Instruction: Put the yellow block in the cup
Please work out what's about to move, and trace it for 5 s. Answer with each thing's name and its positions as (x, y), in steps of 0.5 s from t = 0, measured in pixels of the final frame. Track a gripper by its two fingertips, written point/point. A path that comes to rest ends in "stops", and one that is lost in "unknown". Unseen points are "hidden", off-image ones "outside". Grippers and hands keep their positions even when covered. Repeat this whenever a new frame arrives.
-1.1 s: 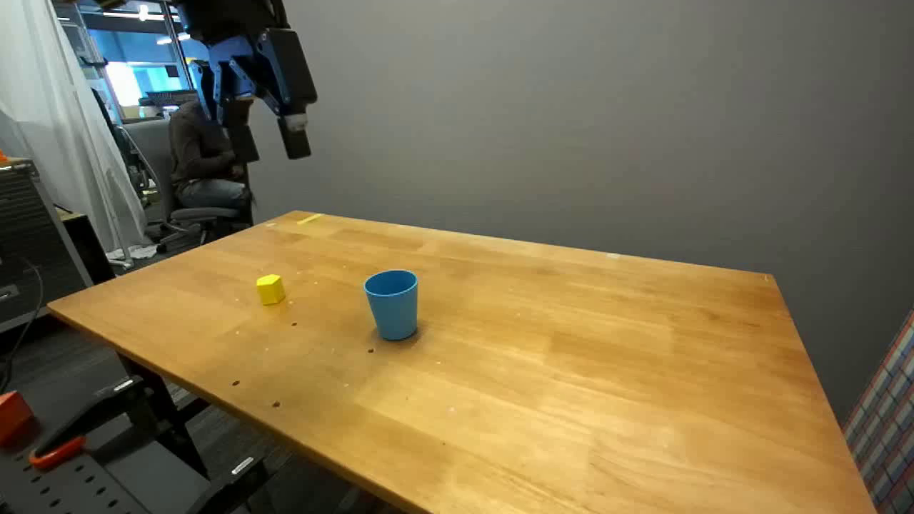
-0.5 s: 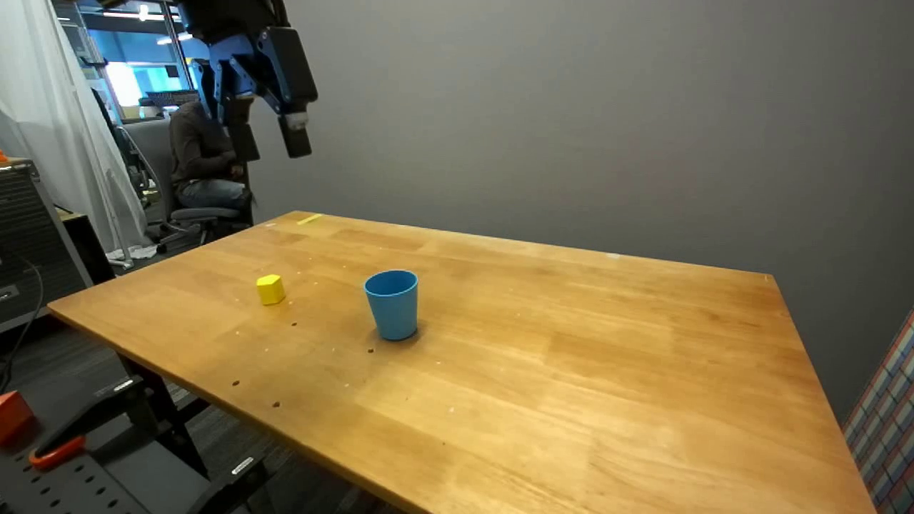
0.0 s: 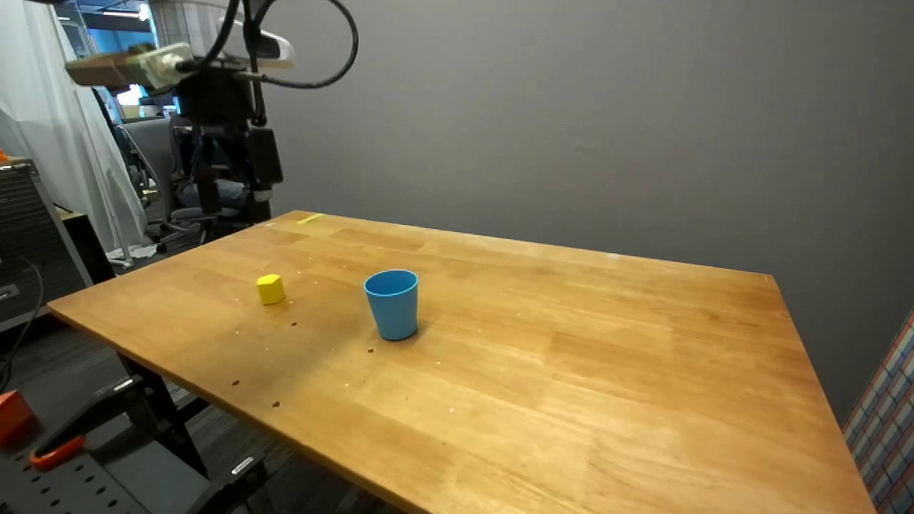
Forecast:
yellow block: (270, 290) (270, 290) (270, 290) (274, 290) (297, 283) (348, 252) (362, 249) (357, 260) hidden hidden hidden
gripper: (262, 220)/(216, 214) (262, 254)/(217, 249) (283, 278)/(245, 278) (289, 290)/(260, 289) (310, 295)/(296, 294) (373, 261)/(362, 261) (381, 245)/(373, 244) (371, 270)/(363, 264) (392, 273)/(382, 269) (402, 268)/(389, 262) (395, 245)/(369, 239)

